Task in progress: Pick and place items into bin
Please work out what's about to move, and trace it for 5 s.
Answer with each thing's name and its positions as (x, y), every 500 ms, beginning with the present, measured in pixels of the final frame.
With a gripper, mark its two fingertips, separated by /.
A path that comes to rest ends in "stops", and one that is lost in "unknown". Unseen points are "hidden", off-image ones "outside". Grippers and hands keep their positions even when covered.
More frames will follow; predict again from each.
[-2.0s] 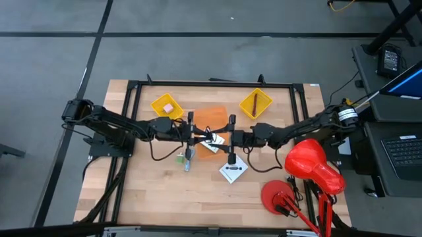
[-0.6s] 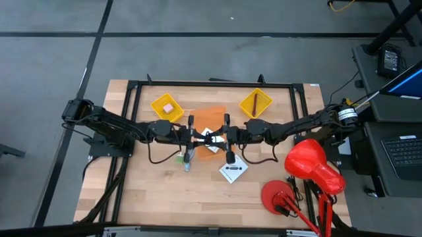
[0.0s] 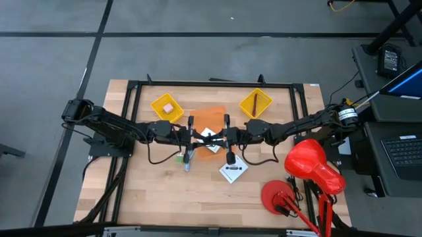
coiled black cable: (209, 140) (208, 140) (208, 142) (210, 149) (220, 135) (234, 117) (247, 101) (253, 105) (255, 110) stops
robot's left gripper: (211, 140)/(211, 143) (208, 139)/(207, 146) (198, 140)/(197, 145) (195, 142)/(195, 142) (192, 141)/(192, 141) stops
robot's right gripper: (206, 141)/(206, 140) (207, 140)/(207, 140) (209, 142)/(209, 142) (211, 150)/(211, 150) (218, 135)/(218, 135) (235, 110)/(235, 110) (245, 101)/(245, 101) (254, 105)/(254, 105) (256, 101)/(256, 101) stops

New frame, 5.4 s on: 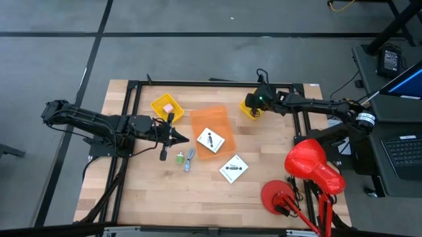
robot's left gripper: (189, 140)/(189, 140) (189, 140)/(189, 140) (189, 140)/(189, 140) (194, 138)/(194, 138) (205, 141)/(205, 141) (205, 148)/(205, 148) (203, 154)/(203, 154) (202, 158)/(202, 158) (202, 158)/(202, 158) (202, 158)/(202, 158) (207, 167)/(207, 167)
robot's right gripper: (256, 102)/(256, 102) (254, 102)/(258, 102) (252, 99)/(254, 99) (241, 109)/(241, 109) (234, 130)/(234, 130) (234, 152)/(234, 152) (229, 166)/(229, 166) (227, 172)/(227, 172) (225, 184)/(225, 184) (228, 180)/(228, 180) (239, 180)/(239, 180)

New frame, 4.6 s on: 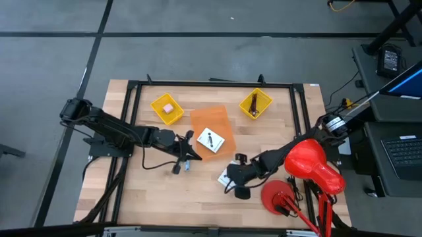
robot's left gripper: (202, 160)/(202, 160) (207, 168)/(207, 168) (210, 173)/(210, 174) (209, 180)/(208, 182) (208, 183)/(207, 185) (206, 185)/(206, 186) (211, 188)/(210, 190) (218, 179)/(218, 179) stops
robot's right gripper: (231, 180)/(231, 180) (239, 179)/(239, 179) (239, 178)/(239, 178) (239, 176)/(239, 176) (238, 172)/(238, 172) (235, 176)/(235, 176) (233, 178)/(233, 178) (232, 182)/(232, 182) (235, 186)/(235, 186) (237, 183)/(237, 183) (237, 183)/(237, 183)

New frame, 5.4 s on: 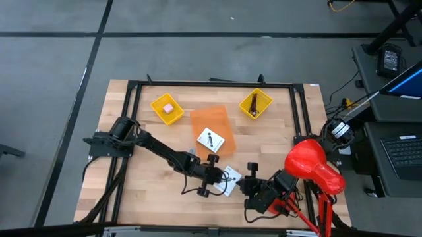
robot's right gripper: (237, 183)/(237, 183) (237, 183)/(237, 183) (237, 183)/(237, 183) (238, 185)/(238, 185) (239, 187)/(239, 187) (239, 188)/(239, 188) (239, 189)/(239, 189) (241, 193)/(241, 189) (239, 192)/(239, 188) (239, 190)/(238, 186) (237, 187)/(236, 184)

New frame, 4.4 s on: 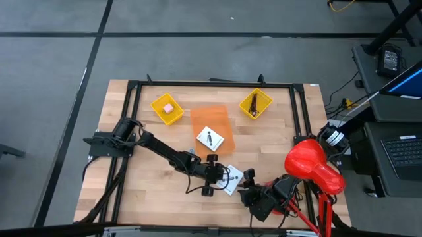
white product box: (230, 180) (230, 180) (230, 180) (229, 180) (227, 177) (224, 174) (222, 172) (222, 172) (222, 172) (224, 172) (228, 172)
robot's right gripper: (239, 191)/(238, 186) (238, 188)/(236, 184) (235, 187)/(234, 183) (233, 186)/(232, 183) (232, 185)/(231, 181) (231, 182)/(230, 179) (229, 180)/(229, 177) (228, 180)/(228, 176) (227, 186)/(228, 182) stops

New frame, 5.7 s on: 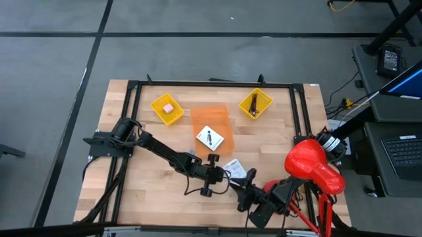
white product box: (234, 172) (235, 173) (235, 173) (235, 173) (236, 173) (237, 173) (236, 174) (235, 177) (232, 178) (229, 178) (226, 178)
white product box: (210, 138) (210, 138) (210, 138) (210, 138) (210, 138) (210, 139) (210, 140) (210, 144) (210, 146) stops
flat orange pouch: (212, 131) (212, 131) (212, 131) (212, 131) (212, 131) (212, 131) (212, 133) (212, 136) stops
robot's left gripper: (222, 178)/(222, 178) (224, 173)/(224, 173) (225, 166)/(225, 166) (225, 165)/(225, 165) (227, 168)/(227, 168) (227, 169)/(227, 169) (224, 174)/(224, 174) (223, 180)/(223, 180) stops
robot's right gripper: (229, 183)/(230, 179) (237, 191)/(237, 187) (244, 190)/(244, 190) (245, 188)/(245, 188) (249, 184)/(249, 184) (247, 183)/(247, 183) (245, 181)/(245, 181) (243, 183)/(243, 183) (243, 185)/(243, 185) (239, 191)/(239, 191) (240, 187)/(240, 187)

